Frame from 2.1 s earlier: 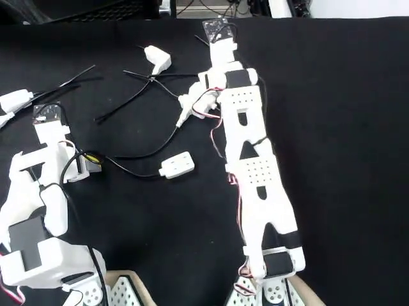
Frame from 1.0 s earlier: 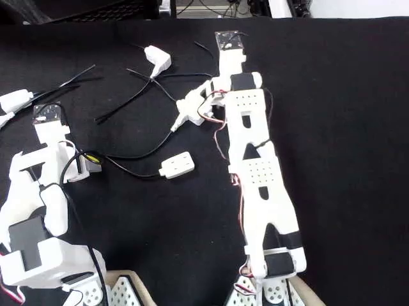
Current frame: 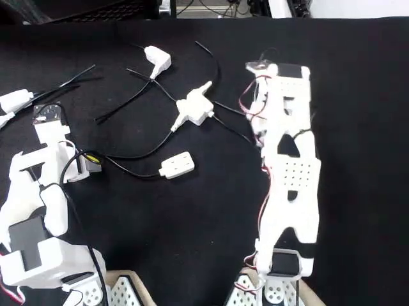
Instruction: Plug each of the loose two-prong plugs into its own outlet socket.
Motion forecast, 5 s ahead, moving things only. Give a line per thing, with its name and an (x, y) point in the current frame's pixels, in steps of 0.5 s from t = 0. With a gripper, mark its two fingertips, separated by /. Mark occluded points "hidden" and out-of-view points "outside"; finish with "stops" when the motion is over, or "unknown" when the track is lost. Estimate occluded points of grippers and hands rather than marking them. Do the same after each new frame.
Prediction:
joined white plug and socket: (187, 114) (186, 115) (180, 120) stops
right gripper: (258, 143)/(272, 146) (234, 158)/(248, 158) (227, 189)/(241, 185) (229, 183)/(240, 180) (229, 184)/(240, 182) (229, 185)/(240, 182) (227, 181)/(238, 178) (228, 181)/(239, 178) (226, 182)/(238, 180) (226, 186)/(238, 183) (226, 189)/(239, 185)

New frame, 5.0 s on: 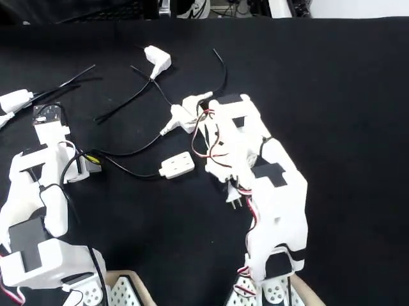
white two-prong plug with black cord: (233, 193) (233, 193) (225, 163) (214, 138) (195, 131) (187, 126) (185, 125) (185, 130) (183, 135) (182, 137) (182, 140)
joined white plug and socket: (195, 105) (195, 105) (192, 99) (191, 98) hidden hidden hidden hidden hidden hidden hidden
left gripper: (96, 162)/(101, 163) (96, 162)/(101, 163) (96, 162)/(101, 163) (129, 149)/(142, 150) (146, 142)/(175, 144) (148, 142)/(182, 146) (148, 140)/(184, 146) (147, 138)/(184, 144) stops
right gripper: (226, 189)/(239, 185) (226, 189)/(238, 185) (220, 161)/(231, 157) (208, 137)/(220, 133) (189, 130)/(201, 125) (181, 126)/(193, 122) (179, 125)/(191, 122) (179, 128)/(192, 126) (177, 133)/(190, 132) (175, 135)/(188, 133) (176, 138)/(188, 136)

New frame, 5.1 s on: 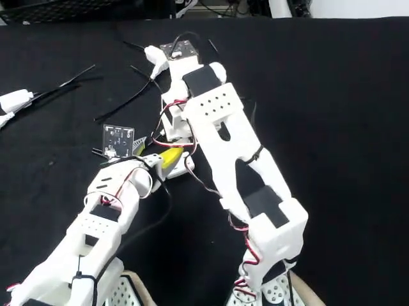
white outlet socket with black cord: (177, 165) (177, 165) (177, 165) (177, 165) (177, 166) (177, 166) (177, 166) (177, 167) (177, 166) (176, 161) (176, 155)
white two-prong plug with black cord: (182, 141) (193, 139) (191, 142) (183, 149) (184, 152) (189, 151) (189, 151) (190, 152) (191, 153) (190, 150) (191, 146)
left gripper: (146, 136)/(184, 145) (124, 134)/(161, 135) (110, 133)/(147, 129) (102, 133)/(138, 127) (98, 133)/(134, 126) stops
right gripper: (176, 138)/(189, 137) (187, 135)/(200, 136) (186, 138)/(198, 142) (179, 144)/(190, 150) (179, 147)/(190, 153) (185, 145)/(195, 154) (185, 145)/(195, 154) (186, 146)/(195, 155) (187, 147)/(197, 156) (186, 145)/(196, 153) (187, 140)/(197, 148)

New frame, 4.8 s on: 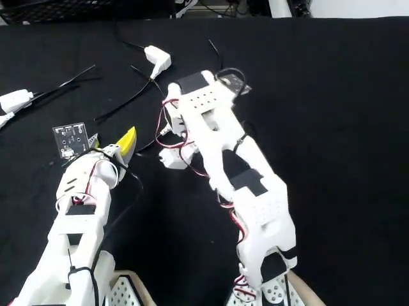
white outlet socket with black cord: (175, 157) (178, 152) (204, 133) (208, 104) (163, 120) (158, 124) (176, 111) (194, 98) (212, 85) (233, 101) (248, 119)
white two-prong plug with black cord: (190, 149) (193, 142) (220, 125) (227, 98) (183, 114) (178, 117) (193, 101) (208, 86) (224, 71) hidden hidden
left gripper: (98, 133)/(135, 126) (98, 133)/(135, 126) (72, 130)/(106, 115) (81, 128)/(114, 115) (105, 128)/(142, 125) (111, 131)/(148, 131) (107, 128)/(144, 127) (104, 126)/(141, 123) (100, 124)/(138, 119) stops
right gripper: (186, 143)/(196, 151) (189, 136)/(199, 144) (216, 119)/(225, 128) (224, 92)/(232, 102) (180, 108)/(187, 119) (174, 111)/(182, 121) (190, 96)/(198, 106) (205, 81)/(214, 90) (220, 66)/(229, 75) (236, 86)/(247, 90) (246, 105)/(260, 103)

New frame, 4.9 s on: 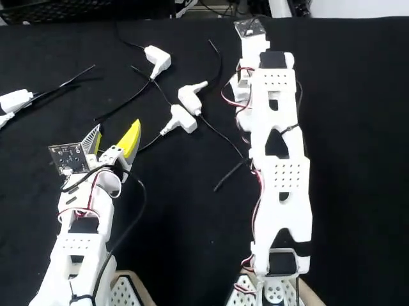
white outlet socket with black cord: (248, 119) (249, 119) (247, 119) (246, 119) (246, 123) (246, 124) (247, 124) (247, 125) (247, 118) (243, 105) (226, 92)
right gripper: (247, 108)/(259, 106) (243, 94)/(265, 92) (240, 101)/(261, 98) (238, 105)/(259, 102) (244, 108)/(263, 105) (244, 115)/(263, 111) (245, 121)/(262, 116) (245, 127)/(261, 121) (244, 120)/(260, 114) (238, 108)/(255, 101) (220, 95)/(237, 88)

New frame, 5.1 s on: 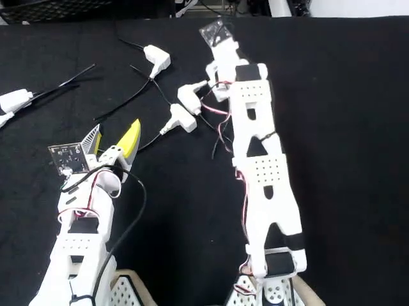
white outlet socket with black cord: (222, 89) (222, 94) (231, 79) stops
left gripper: (100, 124)/(138, 119) (91, 123)/(130, 116) (83, 129)/(122, 123) (61, 153)/(103, 151) (50, 151)/(86, 150) (40, 149)/(69, 149) (8, 110)/(27, 113) (0, 103)/(12, 117) (4, 100)/(14, 114) (12, 98)/(20, 108) (19, 98)/(26, 105)
right gripper: (216, 92)/(233, 85) (217, 95)/(238, 88) (274, 83)/(294, 86) (302, 122)/(318, 127) (299, 148)/(313, 152) (295, 173)/(308, 178) (294, 177)/(306, 182) (293, 177)/(305, 182) (290, 178)/(303, 182) stops

